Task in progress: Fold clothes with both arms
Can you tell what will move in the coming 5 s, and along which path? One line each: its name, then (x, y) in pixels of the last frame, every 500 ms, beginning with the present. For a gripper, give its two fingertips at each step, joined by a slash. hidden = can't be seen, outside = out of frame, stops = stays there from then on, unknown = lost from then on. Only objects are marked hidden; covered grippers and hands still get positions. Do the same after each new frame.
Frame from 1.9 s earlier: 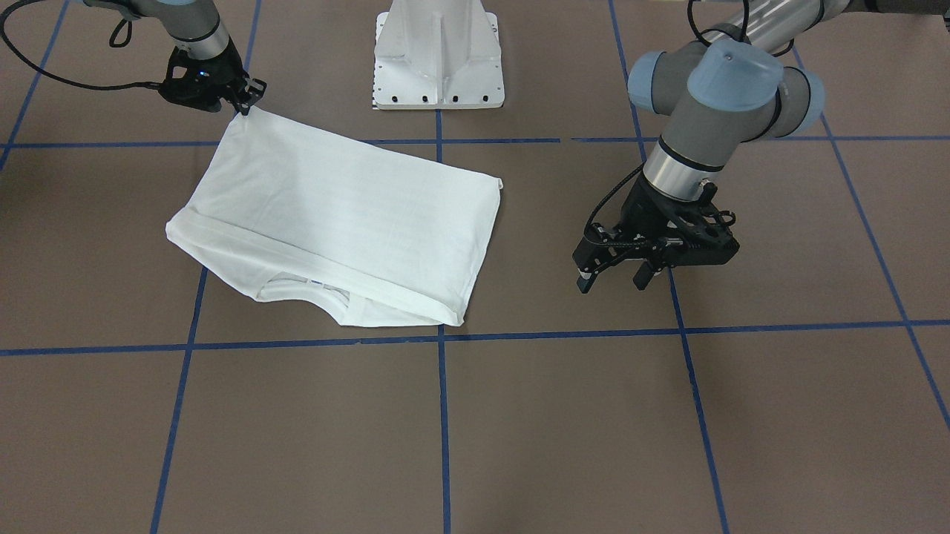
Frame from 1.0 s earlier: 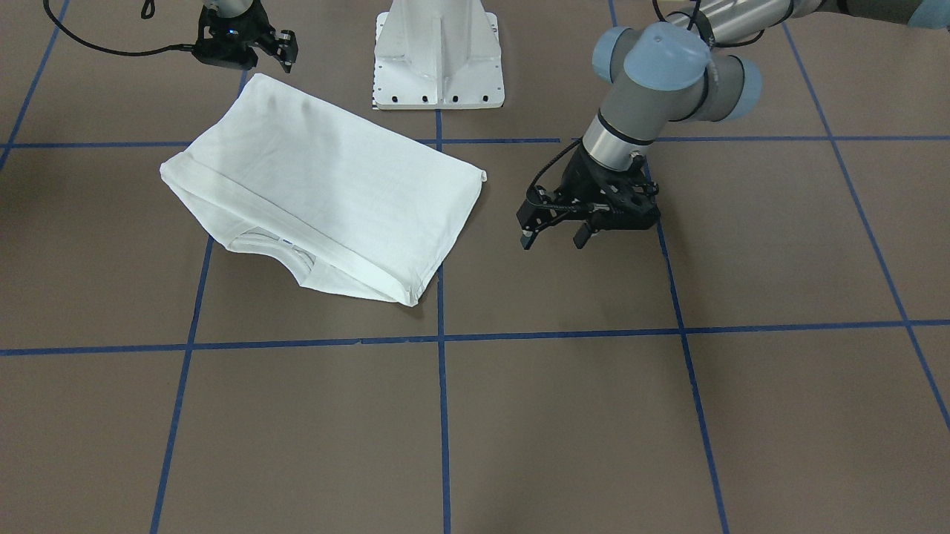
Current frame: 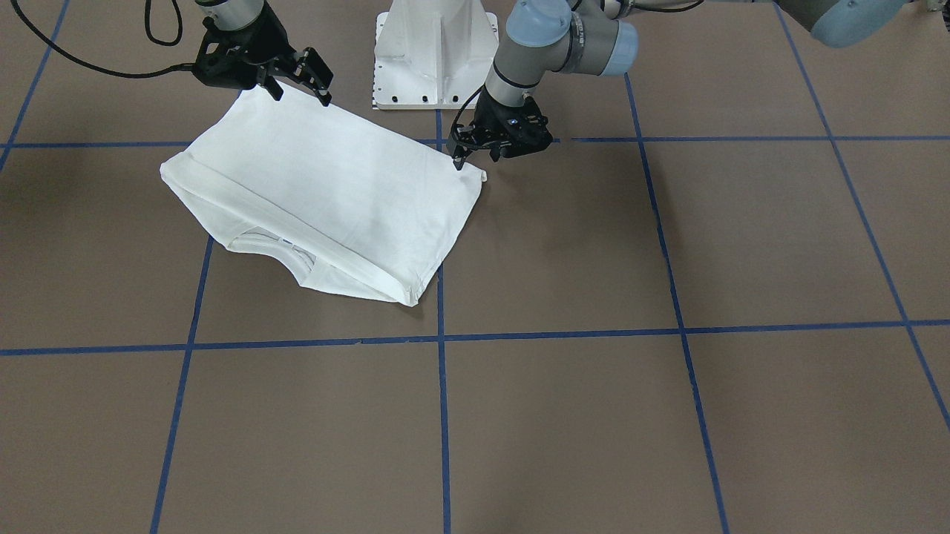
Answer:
white T-shirt: (324, 193) (324, 193) (324, 194) (334, 199) (371, 219) (396, 259) (421, 299) (436, 322) stops
robot's left gripper: (492, 158)/(457, 166) (491, 164)/(459, 171) (480, 170)/(460, 175) (476, 174)/(475, 175) (513, 206)/(513, 207) (554, 311)/(554, 311) (534, 405)/(533, 405) (546, 431)/(539, 433) (612, 420)/(565, 425) (655, 327)/(598, 326) (661, 242)/(603, 234)
robot's right gripper: (327, 103)/(283, 98) (327, 108)/(283, 102) (326, 109)/(282, 104) (327, 114)/(283, 109) (333, 124)/(289, 119) (336, 129)/(292, 124) (340, 132)/(295, 129) (336, 147)/(291, 143) (345, 176)/(297, 172) (382, 179)/(329, 179) (405, 183)/(357, 189)

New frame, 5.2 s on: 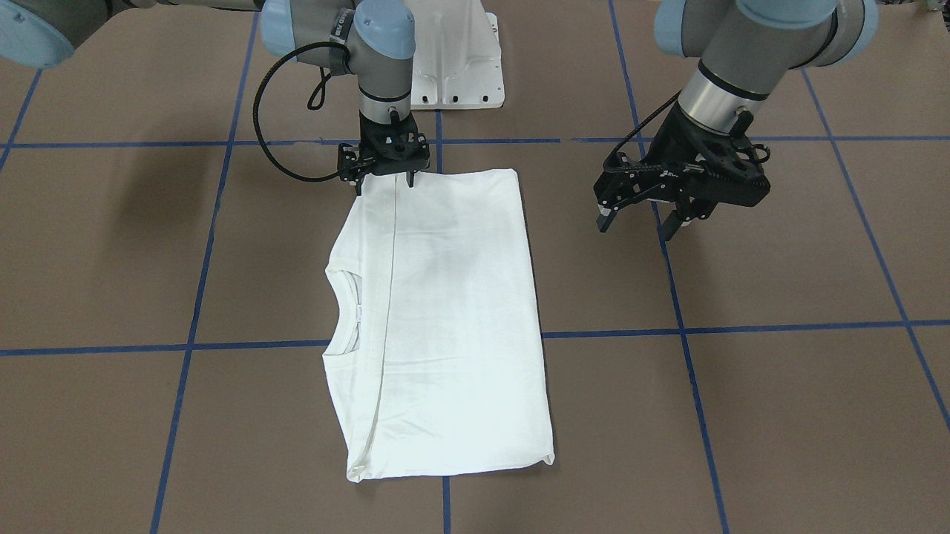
robot's right gripper: (407, 185)/(360, 193) (398, 185)/(352, 194) (395, 185)/(350, 194) (397, 183)/(353, 192) (393, 183)/(349, 193) (376, 186)/(330, 195) (337, 185)/(290, 194) (330, 185)/(279, 195) (366, 200)/(315, 211) (391, 231)/(342, 244) (390, 245)/(341, 257)

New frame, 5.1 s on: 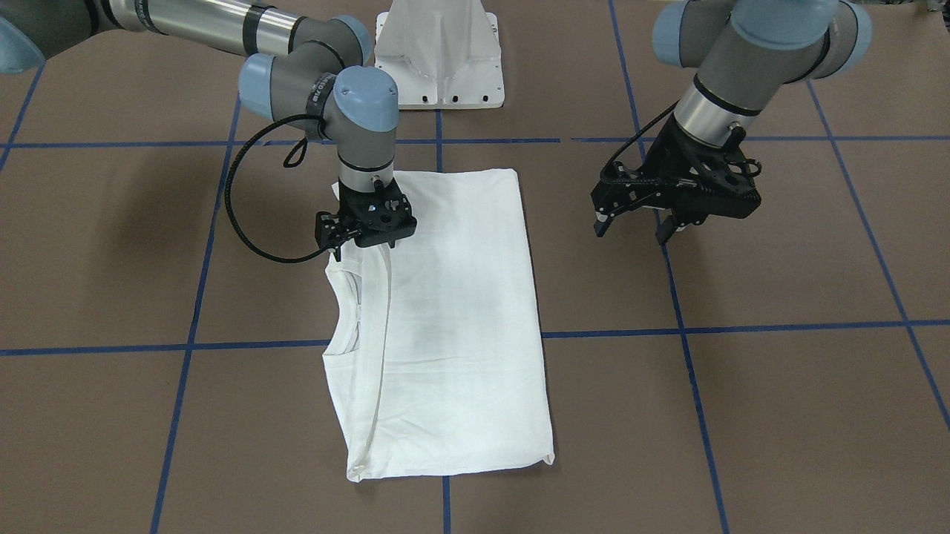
robot's left gripper: (656, 241)/(599, 233) (653, 241)/(597, 233) (648, 238)/(591, 230) (614, 221)/(561, 216) (537, 179)/(493, 182) (526, 179)/(487, 186) (518, 180)/(486, 185) (513, 182)/(491, 186) (498, 178)/(497, 179) (492, 169)/(490, 169) (492, 168)/(490, 168)
robot's right gripper: (388, 245)/(340, 258) (360, 253)/(310, 264) (292, 245)/(237, 258) (297, 226)/(240, 240) (311, 202)/(254, 215) (317, 197)/(260, 209) (320, 195)/(263, 207) (320, 195)/(263, 207) (324, 194)/(268, 204) (364, 179)/(313, 176) (380, 175)/(337, 160)

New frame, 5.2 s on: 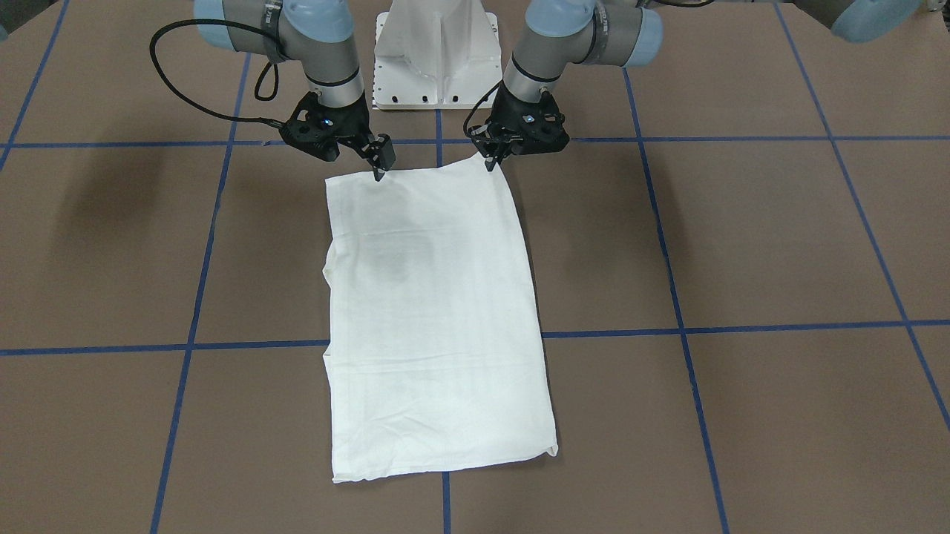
robot's right gripper: (379, 177)/(337, 159) (376, 186)/(336, 166) (376, 189)/(337, 169) (377, 188)/(337, 168) (377, 188)/(338, 168) (379, 188)/(340, 168) (389, 193)/(350, 175) (383, 190)/(344, 172) (378, 192)/(339, 172) (377, 191)/(342, 173) (374, 187)/(347, 174)

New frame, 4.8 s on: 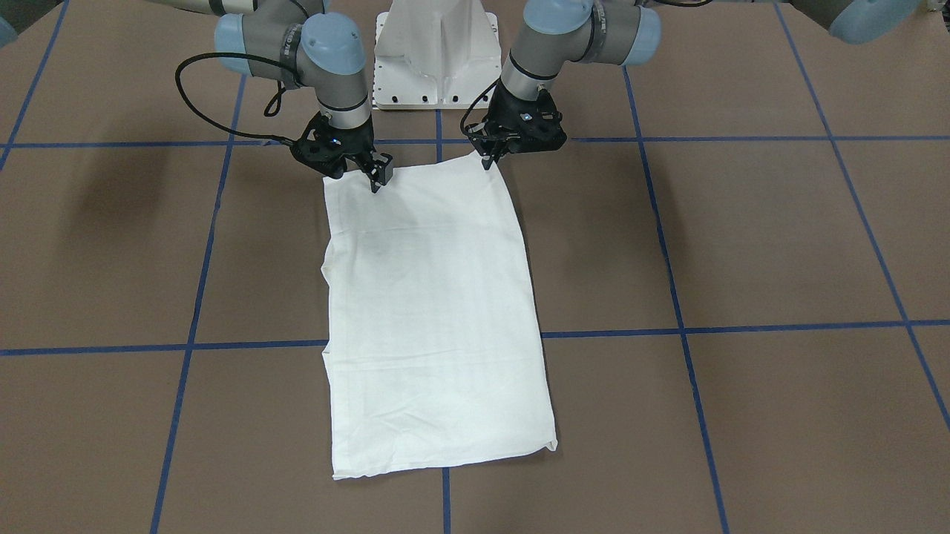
white T-shirt: (433, 320) (431, 317) (430, 310) (429, 300) (433, 275) (437, 250) (440, 235) (442, 251) (445, 266) (447, 278) (447, 281)
robot's left gripper: (488, 166)/(486, 167) (488, 166)/(486, 167) (488, 166)/(486, 166) (484, 149)/(482, 149) (477, 79)/(475, 79) (486, 70)/(485, 70) (509, 111)/(507, 111) (517, 177)/(515, 177) (531, 219)/(529, 219) (534, 247)/(532, 248) (536, 255)/(533, 255)
robot's right gripper: (375, 189)/(344, 173) (367, 183)/(357, 179) (365, 179)/(362, 178) (368, 162)/(365, 161) (369, 105)/(366, 104) (365, 102)/(362, 101) (366, 153)/(363, 152) (374, 209)/(370, 207) (377, 240)/(374, 238) (384, 261)/(380, 259) (384, 275)/(371, 269)

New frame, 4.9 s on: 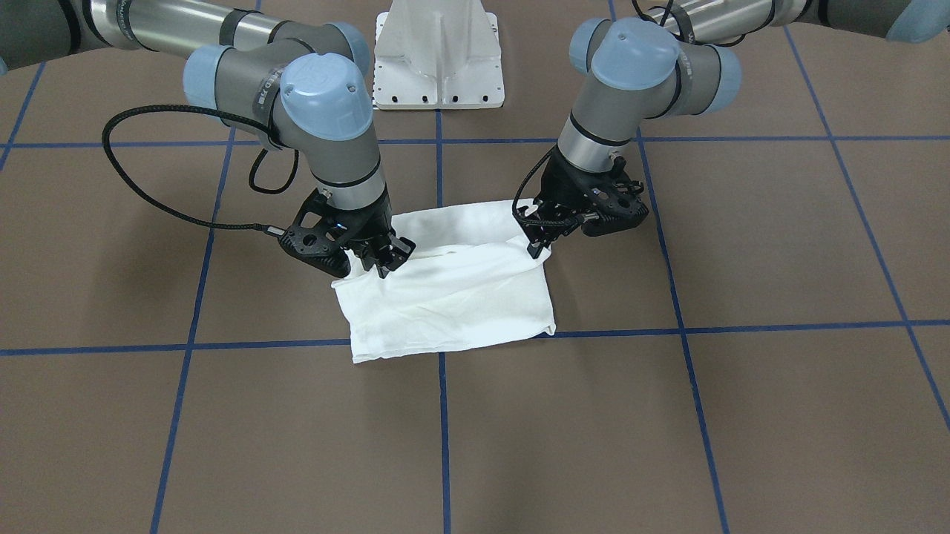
white T-shirt: (447, 280) (450, 285) (453, 289) (453, 289) (453, 289) (453, 289) (452, 290) (448, 294) (444, 298) stops
robot's left gripper: (536, 254)/(534, 254) (556, 253)/(522, 262) (571, 251)/(524, 263) (602, 249)/(553, 257) (617, 248)/(567, 254) (617, 246)/(567, 253) (618, 245)/(569, 252) (617, 244)/(567, 251) (615, 243)/(565, 249) (627, 236)/(576, 240) (785, 228)/(728, 224)
robot's right gripper: (382, 272)/(374, 269) (396, 286)/(350, 264) (395, 291)/(344, 269) (410, 331)/(361, 310) (421, 351)/(376, 329) (417, 358)/(379, 338) (401, 346)/(397, 344) (383, 347)/(381, 346) (367, 363)/(352, 351) (337, 393)/(285, 360) (152, 366)/(81, 351)

